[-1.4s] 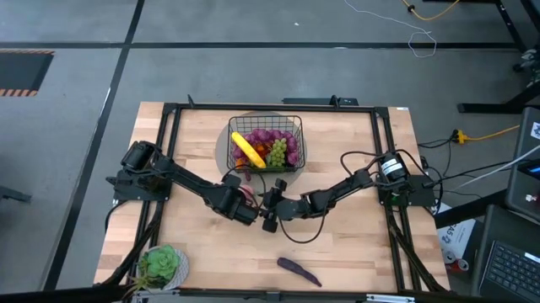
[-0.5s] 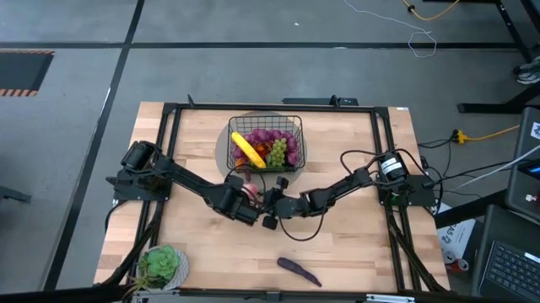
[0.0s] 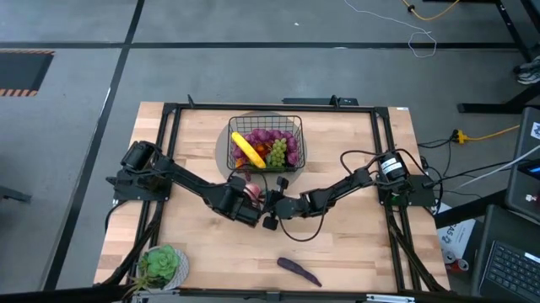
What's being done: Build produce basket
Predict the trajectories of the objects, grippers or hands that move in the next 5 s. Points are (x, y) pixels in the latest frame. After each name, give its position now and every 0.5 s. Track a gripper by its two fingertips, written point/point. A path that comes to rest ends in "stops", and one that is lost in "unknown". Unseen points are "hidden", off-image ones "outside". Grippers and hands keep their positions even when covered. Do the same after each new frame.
pink peach: (251, 193) (262, 198) (273, 202) (283, 205) (291, 205) (283, 214) (285, 213) (286, 211) (286, 210) (286, 210) (285, 206)
robot's left gripper: (235, 193)/(244, 198) (235, 194)/(245, 198) (232, 196)/(242, 200) (231, 196)/(241, 200) (232, 197)/(241, 202) (265, 201)/(273, 207) (268, 208)/(276, 214) (271, 212)/(279, 217) stops
robot's right gripper: (258, 199)/(259, 196) (261, 198)/(261, 198) (270, 205)/(270, 205) (278, 203)/(278, 203) (300, 201)/(301, 201) (305, 211)/(305, 210) (296, 225)/(296, 225) (295, 217)/(296, 216) (296, 220)/(297, 215) (296, 221)/(297, 214) (293, 214)/(296, 208)

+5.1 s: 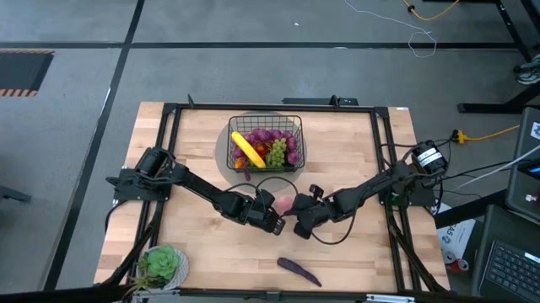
pink peach: (285, 205) (285, 205) (285, 205) (285, 205) (283, 205) (283, 205) (286, 201) (289, 198) (291, 172) (279, 148) (271, 137)
robot's right gripper: (293, 214)/(296, 207) (298, 212)/(299, 205) (299, 211)/(300, 204) (297, 207)/(298, 201) (295, 211)/(295, 204) (294, 208)/(294, 207) (296, 205)/(296, 205) (300, 196)/(300, 196) (303, 171)/(303, 171) (291, 146)/(291, 146) (282, 136)/(282, 136)

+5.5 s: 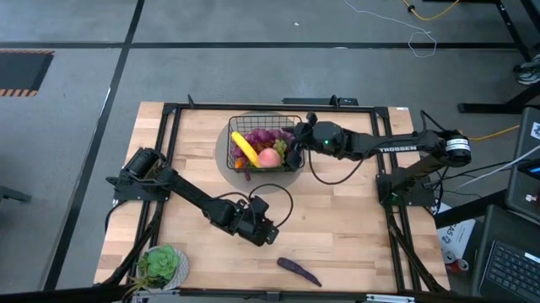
robot's left gripper: (267, 215)/(274, 222) (267, 215)/(274, 222) (267, 215)/(274, 222) (263, 225)/(268, 235) (244, 182)/(246, 194) (230, 178)/(229, 189) (223, 177)/(221, 188) (220, 187)/(216, 198) (216, 181)/(213, 192) stops
robot's right gripper: (278, 136)/(282, 130) (287, 163)/(289, 156) (320, 208)/(323, 202) (329, 230)/(332, 223) (331, 233)/(333, 226) (329, 230)/(331, 222) (322, 216)/(324, 208) (321, 214)/(323, 206) (322, 218)/(325, 210) (315, 219)/(317, 211) (303, 229)/(305, 221)

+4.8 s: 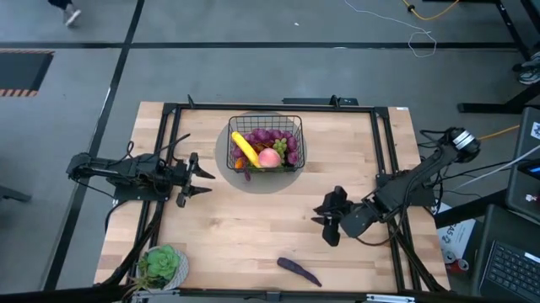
robot's right gripper: (312, 219)/(314, 211) (291, 251)/(290, 241) (285, 264)/(286, 256) (293, 280)/(295, 274) (293, 279)/(298, 265) (290, 270)/(295, 258) (292, 227)/(294, 223) (282, 142)/(283, 137) (274, 128)/(275, 123) (266, 137)/(268, 128) (266, 142)/(268, 133)

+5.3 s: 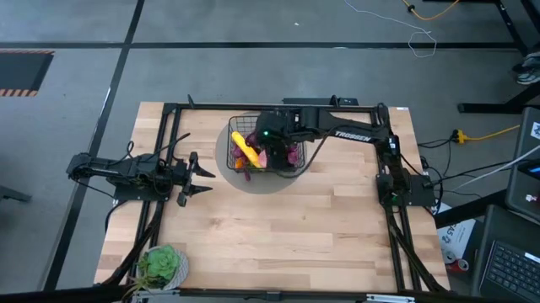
robot's right gripper: (268, 148)/(269, 139) (287, 161)/(288, 151) (278, 165)/(279, 156) (265, 163)/(266, 154) (259, 143)/(263, 134) (285, 131)/(290, 123) (285, 136)/(290, 128) (273, 142)/(278, 134) (279, 148)/(284, 141) (265, 143)/(269, 136) (272, 140)/(276, 134)

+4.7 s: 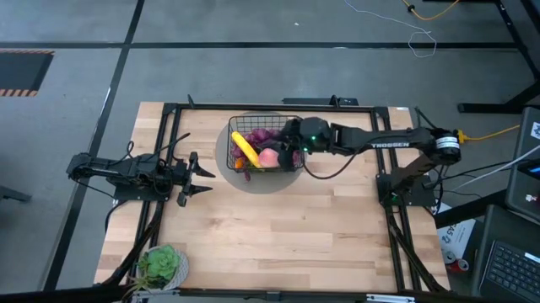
dark purple eggplant: (277, 143) (273, 140) (272, 137) (272, 134) (265, 140) stops
robot's right gripper: (268, 145)/(271, 138) (275, 135)/(279, 130) (283, 143)/(287, 138) (279, 146)/(282, 141) (276, 154)/(277, 148) (288, 158)/(289, 150) (317, 159)/(318, 151) (334, 156)/(335, 148) (343, 152)/(344, 143) (348, 156)/(349, 148) (340, 165)/(341, 157)

